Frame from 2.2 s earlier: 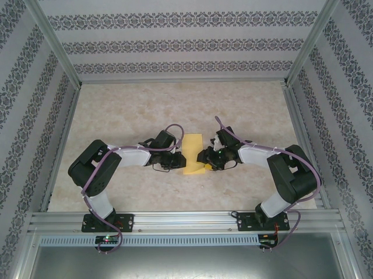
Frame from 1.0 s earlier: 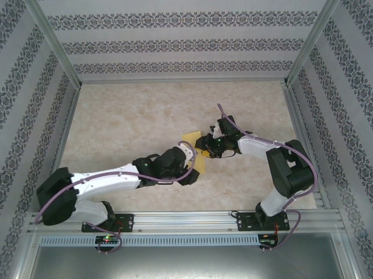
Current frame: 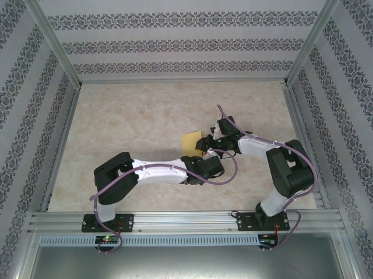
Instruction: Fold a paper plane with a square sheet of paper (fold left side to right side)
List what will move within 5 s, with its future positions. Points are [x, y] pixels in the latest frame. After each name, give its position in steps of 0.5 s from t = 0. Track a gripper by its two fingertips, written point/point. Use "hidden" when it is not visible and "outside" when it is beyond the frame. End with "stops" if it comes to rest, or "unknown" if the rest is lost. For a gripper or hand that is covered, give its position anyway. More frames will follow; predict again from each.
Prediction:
robot's left gripper: [196, 164]/[203, 171] [199, 168]/[199, 168] [193, 164]/[194, 164] [190, 161]/[190, 161] [186, 161]/[186, 161] [185, 159]/[185, 159] stops
robot's right gripper: [195, 150]/[201, 154] [196, 151]/[201, 155] [206, 134]/[211, 137] [205, 162]/[205, 162] [202, 167]/[202, 167] stops

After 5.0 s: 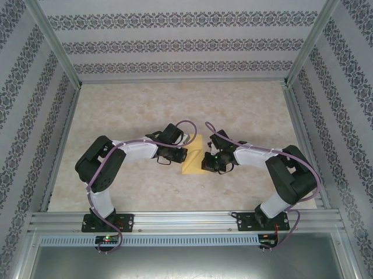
robot's right gripper: [203, 169]/[203, 169] [203, 169]/[203, 169] [203, 169]/[203, 169] [203, 169]/[203, 169] [203, 169]/[203, 169] [203, 169]/[203, 169] [203, 161]/[203, 161] [195, 155]/[195, 155] [190, 154]/[190, 154] [191, 156]/[191, 156] [193, 157]/[193, 157]

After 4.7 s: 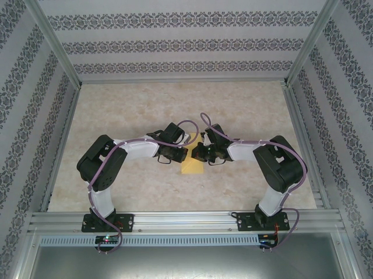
robot's left gripper: [183, 157]/[184, 157] [183, 157]/[184, 157] [181, 152]/[184, 154] [188, 161]/[190, 162] [190, 170]/[191, 170] [188, 169]/[189, 169] [184, 172]/[185, 172] [180, 168]/[181, 168] [186, 168]/[187, 168] stops
robot's right gripper: [192, 156]/[192, 156] [193, 157]/[193, 157] [193, 157]/[193, 157] [193, 157]/[193, 157] [193, 158]/[193, 158] [194, 158]/[194, 158] [194, 158]/[194, 158] [194, 158]/[194, 158] [194, 158]/[194, 158] [197, 156]/[197, 156] [189, 165]/[189, 165]

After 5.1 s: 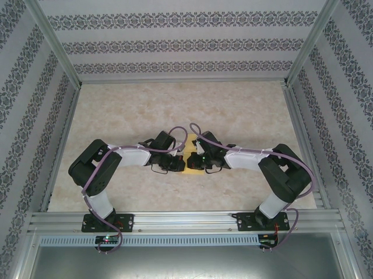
robot's left gripper: [184, 169]/[184, 169] [184, 169]/[184, 169] [184, 169]/[184, 169] [184, 169]/[184, 169] [183, 168]/[184, 168] [183, 168]/[183, 168] [182, 168]/[183, 168] [189, 165]/[190, 165] [187, 169]/[187, 169] [185, 168]/[185, 168] [174, 170]/[174, 170]
robot's right gripper: [188, 165]/[188, 165] [188, 166]/[188, 166] [190, 165]/[190, 165] [196, 159]/[196, 159] [204, 153]/[204, 153] [202, 149]/[202, 149] [196, 156]/[196, 156] stops

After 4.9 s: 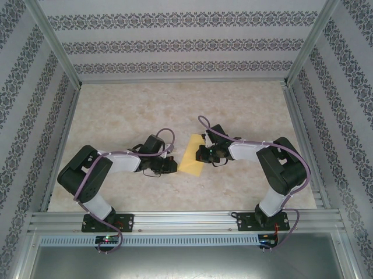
yellow sheet of paper: [195, 155] [196, 155] [196, 155] [196, 155] [196, 155] [196, 154] [201, 129] [200, 109] [193, 104] [193, 106] hidden
robot's left gripper: [177, 170]/[177, 170] [171, 163]/[175, 162] [184, 153]/[190, 153] [188, 151]/[189, 151] [187, 149]/[188, 149] [178, 147]/[186, 147] [162, 138]/[173, 135] [172, 111]/[177, 110] [182, 114]/[185, 113] [183, 113]/[183, 112] [184, 124]/[184, 124]
robot's right gripper: [198, 159]/[198, 159] [201, 148]/[209, 150] [212, 148]/[224, 155] [210, 149]/[219, 157] [195, 151]/[202, 156] [195, 152]/[197, 154] [200, 134]/[200, 134] [203, 107]/[203, 107] [196, 109]/[196, 109] [196, 111]/[196, 110] [214, 113]/[222, 114]

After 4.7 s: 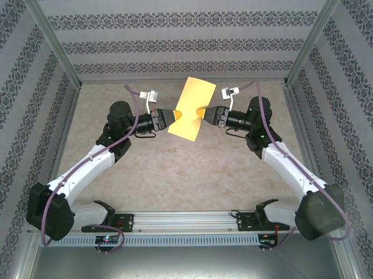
yellow sheet of paper: [192, 109] hidden hidden hidden [177, 156] [179, 156] stops
robot's left gripper: [181, 114]/[181, 114] [183, 134]/[183, 135] [161, 144]/[161, 145] [172, 155]/[174, 156] [183, 159]/[190, 162] [171, 143]/[184, 142] [160, 159]/[169, 154] [163, 162]/[172, 157] [166, 162]/[172, 158] [170, 163]/[174, 160] [171, 160]/[172, 160]
robot's right gripper: [198, 112]/[200, 111] [226, 119]/[239, 122] [239, 132]/[255, 140] [247, 135]/[264, 144] [244, 134]/[259, 143] [221, 141]/[229, 145] [184, 143]/[189, 144] [182, 146]/[186, 147] [183, 147]/[187, 147] stops

